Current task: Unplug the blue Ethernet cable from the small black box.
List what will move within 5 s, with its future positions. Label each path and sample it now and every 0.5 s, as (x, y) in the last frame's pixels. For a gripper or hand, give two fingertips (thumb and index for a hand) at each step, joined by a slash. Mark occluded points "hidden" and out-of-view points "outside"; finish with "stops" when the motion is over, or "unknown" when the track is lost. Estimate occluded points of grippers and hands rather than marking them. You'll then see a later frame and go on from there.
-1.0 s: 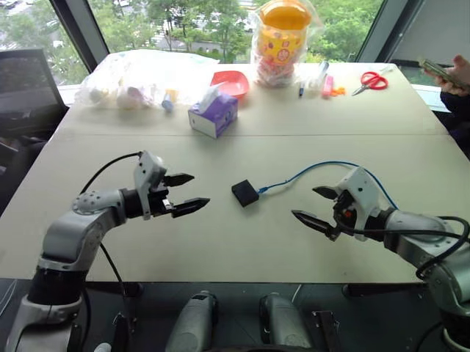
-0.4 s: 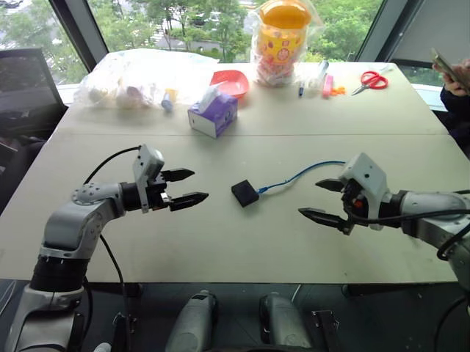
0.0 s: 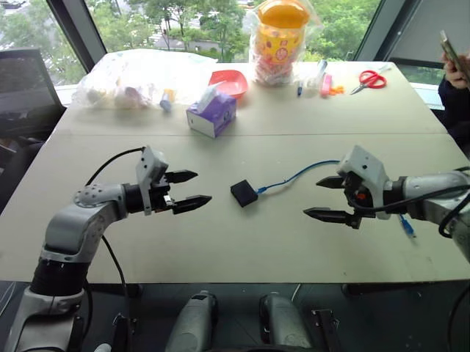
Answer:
small black box: (244, 193) (241, 193) (238, 192) (237, 184) (246, 157) (240, 152) (238, 156) (237, 158) (237, 159) (238, 161) (240, 164)
blue Ethernet cable: (344, 180) (341, 178) (337, 177) (335, 176) (340, 169) (338, 169) (337, 173) (337, 179) (337, 184) (338, 186) (339, 187)
smartphone: (455, 58) (449, 63) (444, 62) (442, 64) (446, 69) (442, 69) stops
left gripper: (198, 175)/(212, 197) (199, 172)/(213, 197) (195, 172)/(211, 197) (195, 166)/(212, 190) (219, 154)/(231, 169) (241, 147)/(242, 156) (239, 152)/(240, 159) (238, 153)/(239, 161) (238, 154)/(238, 162) (239, 157)/(239, 164) (241, 159)/(241, 168)
right gripper: (316, 183)/(303, 211) (281, 166)/(278, 197) (261, 175)/(266, 203) (253, 181)/(254, 189) (261, 158)/(262, 162) (258, 153)/(258, 161) (256, 158)/(254, 175) (257, 161)/(251, 173) (259, 163)/(250, 175) (260, 166)/(253, 175) (258, 170)/(252, 179)
human hand on the left: (451, 60)/(444, 56) (444, 62)/(434, 59) (439, 62)/(428, 58) (437, 63)/(426, 60) (441, 69)/(431, 65) (436, 67)/(425, 64) stops
human hand on the right: (459, 58)/(466, 64) (449, 56)/(455, 66) (444, 56)/(450, 65) (440, 58)/(448, 67) (445, 62)/(451, 72) (439, 62)/(448, 71) stops

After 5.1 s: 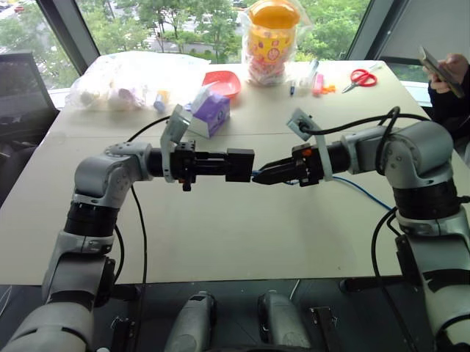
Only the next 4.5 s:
small black box: (240, 165) (240, 166) (239, 166) (239, 169) (239, 170) (238, 173) (231, 177) (238, 167) (243, 161) (238, 166)
blue Ethernet cable: (339, 188) (340, 189) (339, 191) (339, 191) (339, 190) (338, 193) (355, 190) (374, 175) stops
left gripper: (241, 160)/(241, 169) (241, 160)/(241, 169) (240, 161)/(240, 170) (240, 164)/(239, 173) (240, 165)/(239, 174) (239, 168)/(238, 177) (232, 171)/(231, 181) (240, 162)/(241, 171) (242, 158)/(247, 166) (230, 164)/(241, 177)
right gripper: (258, 171)/(252, 180) (258, 171)/(253, 180) (257, 173)/(253, 180) (255, 173)/(250, 186) (255, 174)/(249, 187) (255, 178)/(250, 186) (275, 176)/(271, 183) (294, 152)/(285, 156) (321, 147)/(293, 152) (326, 155)/(297, 160)

